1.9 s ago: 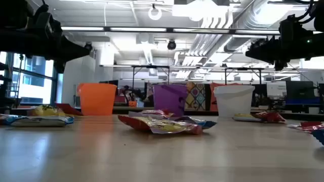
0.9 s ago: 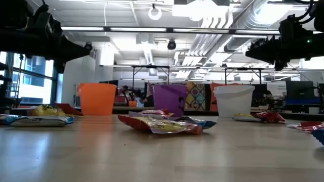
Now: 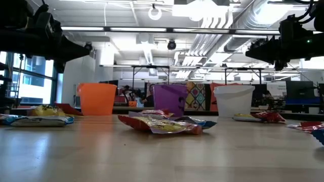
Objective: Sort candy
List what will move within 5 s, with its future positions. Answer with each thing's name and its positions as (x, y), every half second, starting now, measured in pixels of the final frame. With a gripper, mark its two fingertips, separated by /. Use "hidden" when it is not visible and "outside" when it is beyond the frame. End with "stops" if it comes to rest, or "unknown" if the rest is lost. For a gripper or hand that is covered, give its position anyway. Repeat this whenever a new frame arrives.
yellow candy packet: (243, 116) (243, 116) (243, 116) (243, 116) (243, 116) (237, 105) (229, 84) hidden hidden hidden hidden
robot's left gripper: (90, 53)/(90, 53) (90, 52)/(90, 52) (90, 54)/(90, 54) (90, 55)/(90, 54) (90, 55)/(90, 55) (91, 58)/(91, 58) (91, 61)/(91, 60) (91, 61)/(91, 61) (91, 60)/(91, 60) (101, 73)/(101, 73) (122, 91)/(122, 91)
robot's right gripper: (246, 55)/(246, 55) (249, 39)/(249, 39) (242, 66)/(242, 66) (246, 88)/(252, 91) (245, 112)/(254, 113) (243, 113)/(245, 114) (211, 68)/(211, 68) (232, 91)/(232, 91) (232, 101)/(234, 101) (222, 74)/(226, 74) (217, 55)/(217, 55)

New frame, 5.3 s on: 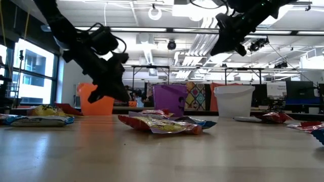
red candy packet with white lettering: (156, 114) (157, 114) (159, 114) (158, 94) (157, 73) (150, 76) (139, 94) (130, 110) (129, 113) (134, 99) (152, 69)
robot's left gripper: (128, 102)/(130, 100) (139, 112)/(145, 107) (148, 117)/(152, 113) (156, 89)/(156, 88) (151, 59)/(151, 59) (155, 59)/(155, 59) (134, 77)/(134, 77) (126, 112)/(126, 111) (124, 113)/(125, 110) (130, 96)/(130, 96) (154, 51)/(154, 51)
robot's right gripper: (210, 54)/(210, 54) (207, 48)/(207, 48) stops

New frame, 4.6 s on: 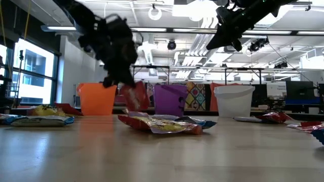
red candy packet with white lettering: (135, 96) (157, 62) (139, 113) (140, 114) (141, 115) (141, 115) (141, 115) (144, 110) (153, 72) (166, 69) hidden
robot's left gripper: (137, 84)/(137, 84) (157, 50)/(157, 50) (164, 68)/(164, 68) (146, 81)/(146, 81) (137, 105)/(142, 101) (138, 114)/(146, 109) (142, 116)/(148, 112) (146, 111)/(146, 111) (146, 64)/(146, 64) (162, 62)/(162, 62) (162, 83)/(162, 83)

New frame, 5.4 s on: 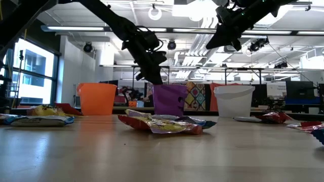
robot's left gripper: (161, 86)/(162, 86) (166, 79)/(167, 79) (167, 60)/(169, 59) (142, 59)/(144, 58) (90, 61)/(92, 59) (76, 83)/(77, 83) (69, 96)/(73, 97) (61, 108)/(64, 109) (66, 111)/(68, 111) (67, 105)/(67, 105) (101, 57)/(101, 57)
robot's right gripper: (207, 48)/(207, 48) (205, 46)/(205, 46) (204, 43)/(204, 43) stops

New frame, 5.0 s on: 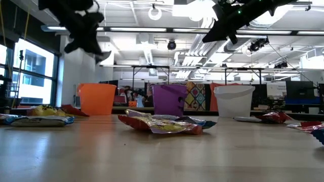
dark brown candy packet: (103, 57) (102, 76) hidden hidden hidden hidden hidden hidden hidden hidden hidden
robot's left gripper: (102, 55)/(102, 55) (101, 75)/(101, 75) (97, 92)/(97, 92) (96, 94)/(97, 94) (97, 83)/(100, 82) (109, 58)/(111, 56) (123, 57)/(123, 56) stops
robot's right gripper: (203, 41)/(203, 41) (203, 41)/(203, 41) (203, 41)/(203, 41) (203, 41)/(203, 41) (203, 41)/(203, 41) (202, 41)/(202, 41) (226, 47)/(226, 47) (287, 55)/(287, 61) (304, 97)/(299, 106) outside/(323, 138) outside/(322, 139)

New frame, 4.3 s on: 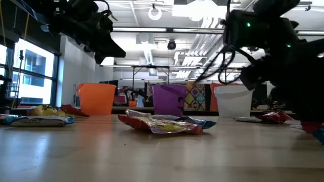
red candy packet: (310, 127) (310, 125) (309, 124) (269, 101) (249, 89) (246, 85) (240, 76) (213, 64) (185, 58) (178, 70) (174, 77)
robot's left gripper: (125, 56)/(125, 55) (125, 57)/(125, 56) (125, 57)/(125, 56) (132, 64)/(132, 64) (141, 73)/(141, 73) (138, 76)/(138, 76) (138, 76)/(138, 76) (138, 76)/(138, 76) (141, 75)/(141, 75) (146, 71)/(146, 71) (148, 69)/(148, 69)
robot's right gripper: outside/(314, 130) outside/(323, 139) (302, 129)/(302, 129) (254, 99)/(254, 99) (237, 87)/(237, 87) (236, 86)/(236, 86) (232, 75)/(232, 75) (209, 63)/(209, 63) (186, 57)/(186, 57) (183, 68)/(183, 68) (171, 76)/(171, 76)

